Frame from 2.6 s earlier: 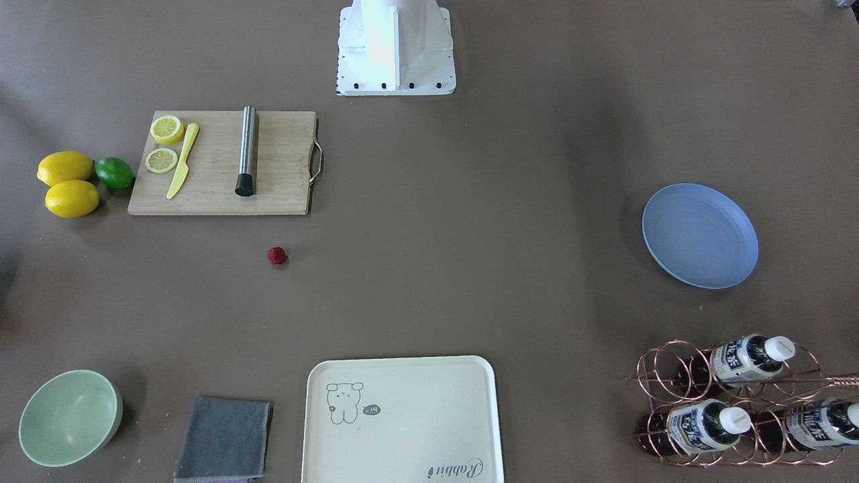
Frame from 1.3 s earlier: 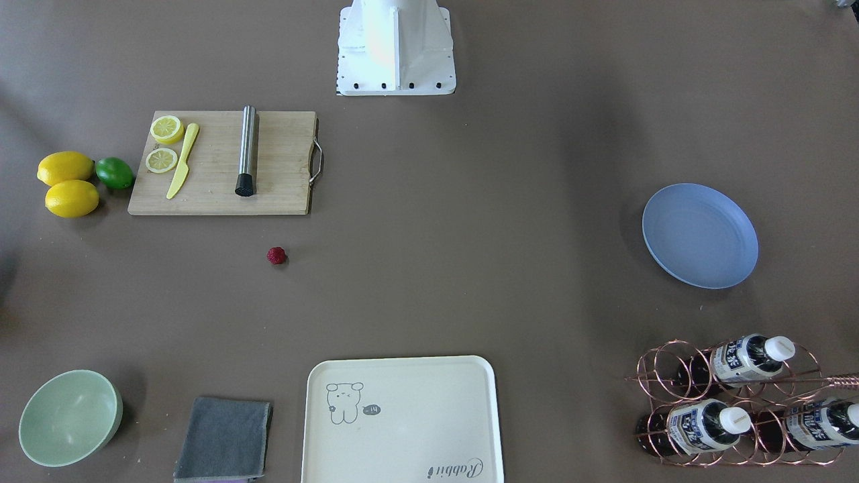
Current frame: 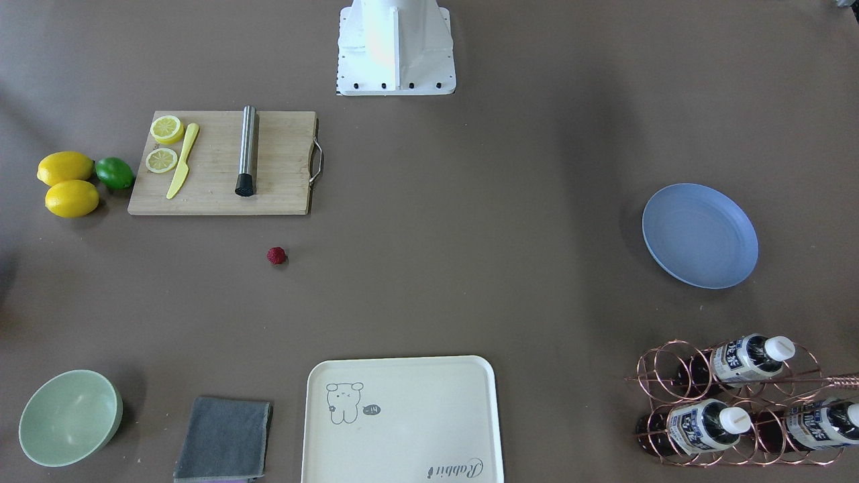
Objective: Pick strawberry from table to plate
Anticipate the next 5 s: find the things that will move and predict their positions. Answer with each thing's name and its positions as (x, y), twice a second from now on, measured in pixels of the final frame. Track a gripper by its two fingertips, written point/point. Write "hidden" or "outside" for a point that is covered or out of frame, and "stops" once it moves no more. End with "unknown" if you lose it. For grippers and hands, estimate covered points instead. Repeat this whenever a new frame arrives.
blue plate: (699, 235) (699, 235) (699, 235) (699, 235) (699, 235) (695, 235) (689, 236) (669, 235) (569, 223) (469, 212) (434, 212)
robot's left gripper: outside outside outside/(844, 151) (838, 202)/(792, 196) (787, 235)/(747, 230) (766, 238)/(733, 234) (749, 239)/(739, 238) (730, 234)/(728, 234) (652, 229)/(650, 229) (531, 206)/(529, 206) (463, 192)/(461, 192)

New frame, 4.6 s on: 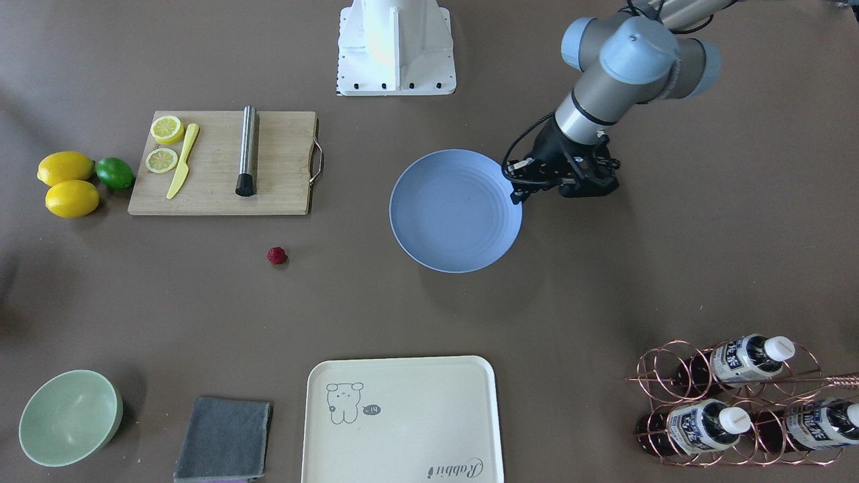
blue plate: (455, 211) (430, 212) (406, 213) (397, 210) stops
red strawberry: (277, 255) (277, 255) (277, 255) (277, 255) (277, 255) (277, 255) (277, 255) (277, 255) (278, 255) (285, 253) (325, 236)
robot's left gripper: (515, 201)/(513, 202) (460, 193)/(458, 194) (455, 203)/(453, 203) (452, 201)/(451, 201) (452, 199)/(447, 199) (479, 206)/(447, 207) (543, 230)/(508, 229) (631, 238)/(593, 233) (678, 223)/(637, 217) stops
robot's right gripper: outside outside (34, 204)/outside (58, 203)/(2, 214) (74, 204)/(18, 216) (140, 215)/(85, 222) (230, 215)/(180, 219) (285, 233)/(238, 237) (300, 252)/(259, 257) (297, 254)/(281, 256) (371, 222)/(355, 224)

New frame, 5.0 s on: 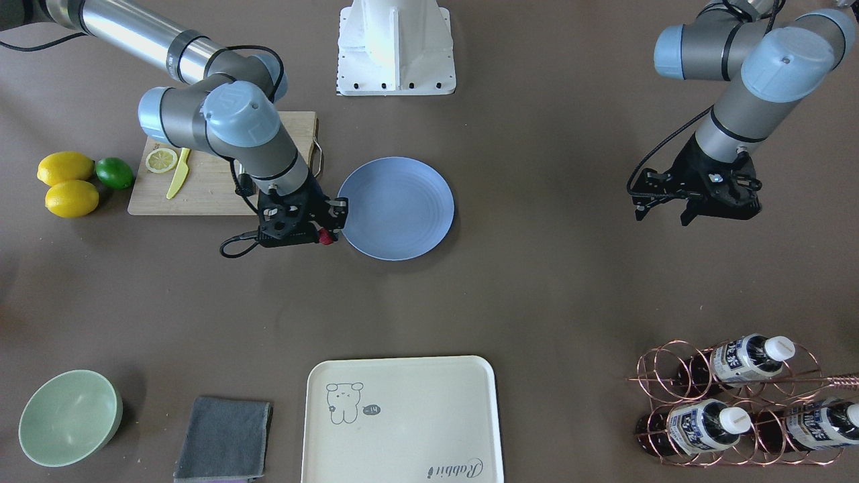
red strawberry: (325, 236) (373, 211) (394, 200) stops
robot's left gripper: (679, 223)/(637, 218) (679, 223)/(636, 217) (678, 223)/(635, 217) (683, 220)/(640, 215) (734, 217)/(688, 210) (838, 202)/(782, 192) outside/(844, 171) outside outside outside outside
robot's right gripper: (371, 222)/(355, 224) (400, 202)/(385, 204) (402, 203)/(384, 205) (366, 201)/(319, 203) (186, 225)/(128, 232) outside outside outside stops

